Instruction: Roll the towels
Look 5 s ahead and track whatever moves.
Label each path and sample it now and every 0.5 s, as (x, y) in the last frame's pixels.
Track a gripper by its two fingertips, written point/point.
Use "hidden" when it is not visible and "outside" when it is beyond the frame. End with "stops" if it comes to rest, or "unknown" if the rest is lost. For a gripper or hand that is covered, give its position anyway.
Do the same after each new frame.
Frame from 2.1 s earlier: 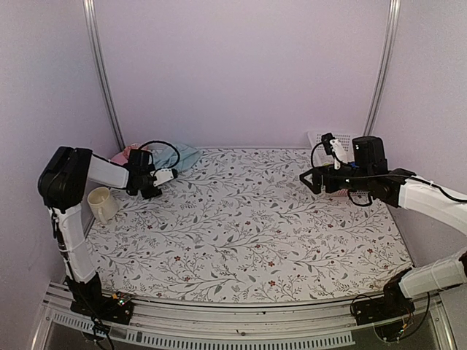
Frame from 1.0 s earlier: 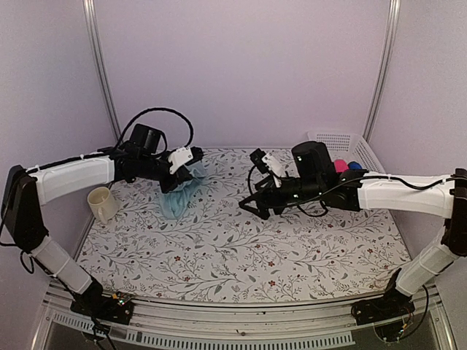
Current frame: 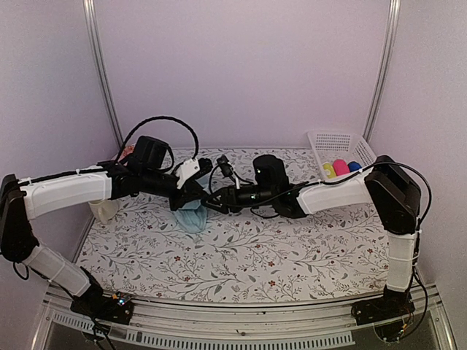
light blue towel: (191, 210) (191, 210) (192, 208) (193, 209) (196, 213) (198, 214) (198, 214) (202, 218) (205, 215) (195, 181) (194, 185)
robot's left gripper: (207, 195)/(208, 195) (207, 195)/(207, 195) (206, 192)/(206, 193) (207, 195)/(207, 195) (209, 204)/(209, 205) (209, 204)/(209, 204) (207, 198)/(207, 198) (208, 213)/(208, 213) (206, 216)/(206, 217) (177, 130)/(178, 130) (175, 126)/(176, 126)
robot's right gripper: (202, 203)/(208, 201) (204, 203)/(204, 203) (215, 211)/(215, 211) (221, 211)/(230, 202) (203, 216)/(210, 209) (206, 213)/(206, 213) (223, 222)/(223, 222) (227, 228)/(233, 208) (217, 219)/(221, 196) (216, 214)/(224, 192) (210, 207)/(210, 206)

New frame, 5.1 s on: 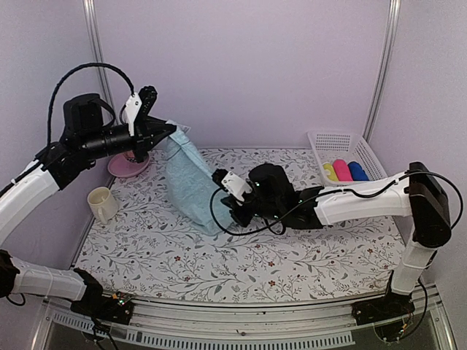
light blue towel: (194, 186) (207, 183) (193, 203) (194, 216) (196, 221) (195, 220) (195, 220) (195, 221) (198, 226) (203, 225) (203, 226)
robot's left gripper: (174, 126)/(174, 126) (158, 104)/(158, 105) (159, 141)/(159, 141) (166, 159)/(166, 159) (171, 164)/(171, 165) (170, 165)/(170, 165) (170, 165)/(170, 165) (170, 167)/(170, 167) (150, 149)/(166, 178) (158, 173)/(157, 206) (166, 175)/(165, 199)
robot's right gripper: (224, 199)/(224, 199) (261, 149)/(271, 144) (229, 218)/(236, 203) (195, 208)/(206, 184) (169, 193)/(180, 176) (179, 204)/(189, 187) (177, 191)/(188, 175) (174, 178)/(175, 178) (186, 197)/(186, 196) (191, 190)/(191, 190) (187, 188)/(187, 188)

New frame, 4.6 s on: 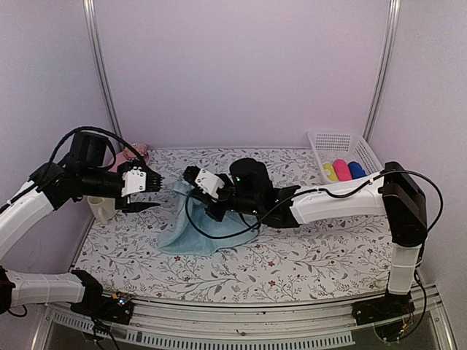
light blue towel: (203, 225) (204, 226) (204, 226) (200, 222) (191, 221) (190, 221) (195, 194) (202, 206) (206, 218) stops
robot's left gripper: (160, 177)/(159, 204) (169, 180)/(168, 201) (171, 182)/(171, 189) (156, 172)/(156, 173) (129, 183)/(129, 183) (129, 183)/(129, 184) (136, 160)/(137, 161) (129, 167)/(129, 168) (130, 195)/(130, 196) stops
robot's right gripper: (191, 193)/(191, 193) (187, 189)/(187, 189) (188, 192)/(188, 192) (192, 203)/(204, 181) (209, 189)/(224, 178) (216, 209)/(221, 206) (241, 174)/(241, 174) (247, 192)/(247, 192) (249, 248)/(260, 230) (261, 258)/(273, 242) (259, 246)/(260, 243)

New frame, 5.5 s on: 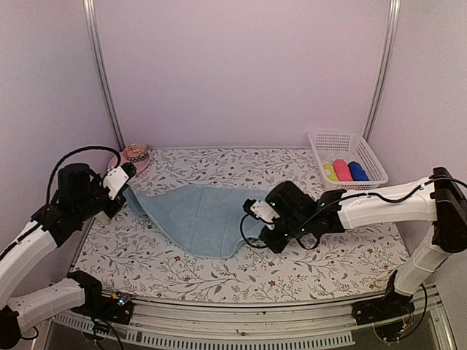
light blue towel: (202, 218) (199, 216) (200, 218) (200, 218) (200, 219) (200, 219) (200, 219) (200, 218) (207, 206) (223, 195) (223, 213)
robot's left gripper: (126, 185)/(126, 185) (127, 183)/(127, 184) (128, 187)/(128, 188) (129, 188)/(129, 189) (130, 190)/(131, 190) (131, 192)/(131, 192) (131, 192)/(131, 192) (132, 192)/(132, 193) (125, 180)/(125, 180) (108, 155)/(109, 156) (131, 178)/(132, 178)
robot's right gripper: (261, 237)/(261, 237) (241, 209)/(241, 208) (228, 209)/(236, 201) (229, 201)/(238, 191) (227, 208)/(234, 200) (225, 206)/(230, 202) (226, 207)/(231, 204) (229, 207)/(229, 207) (265, 169)/(265, 169) (327, 142)/(327, 142) (300, 167)/(300, 167)

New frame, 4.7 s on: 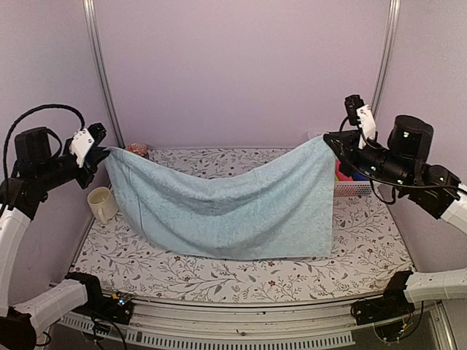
light blue towel: (228, 207) (220, 217) (217, 209) (216, 212) (217, 222) (217, 225) (216, 227) stops
robot's left gripper: (109, 152)/(109, 152) (137, 188)/(137, 188) (138, 177)/(139, 177) (131, 183)/(131, 184) (130, 209)/(130, 210) (129, 225)/(129, 225) (129, 236)/(129, 236) (127, 236)/(127, 237) (126, 236)/(127, 242) (115, 204)/(118, 232) (123, 193)/(129, 206)
robot's right gripper: (323, 138)/(323, 137) (297, 172)/(297, 172) (286, 163)/(287, 163) (290, 176)/(291, 176) (296, 195)/(296, 195) (294, 206)/(294, 205) (294, 226)/(294, 225) (295, 227)/(295, 226) (294, 235)/(296, 231) (298, 233)/(305, 223) (288, 208)/(290, 207)

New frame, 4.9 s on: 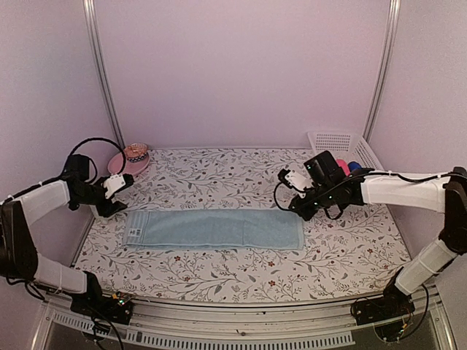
robot's left gripper: (120, 191)/(126, 207) (131, 202)/(136, 212) (132, 211)/(137, 220) (129, 191)/(141, 207) (146, 192)/(154, 202) (149, 199)/(158, 210) (148, 198)/(158, 209) (146, 199)/(157, 211) (139, 186)/(156, 204) (130, 196)/(148, 216) (127, 193)/(145, 213)
robot's right gripper: (290, 209)/(293, 206) (289, 219)/(289, 218) (288, 206)/(289, 205) (274, 205)/(279, 203) (190, 199)/(193, 198) (183, 225)/(185, 224) (185, 240)/(186, 239) (186, 244)/(187, 244) (218, 229)/(231, 225) (277, 218)/(294, 218) (291, 219)/(309, 221)

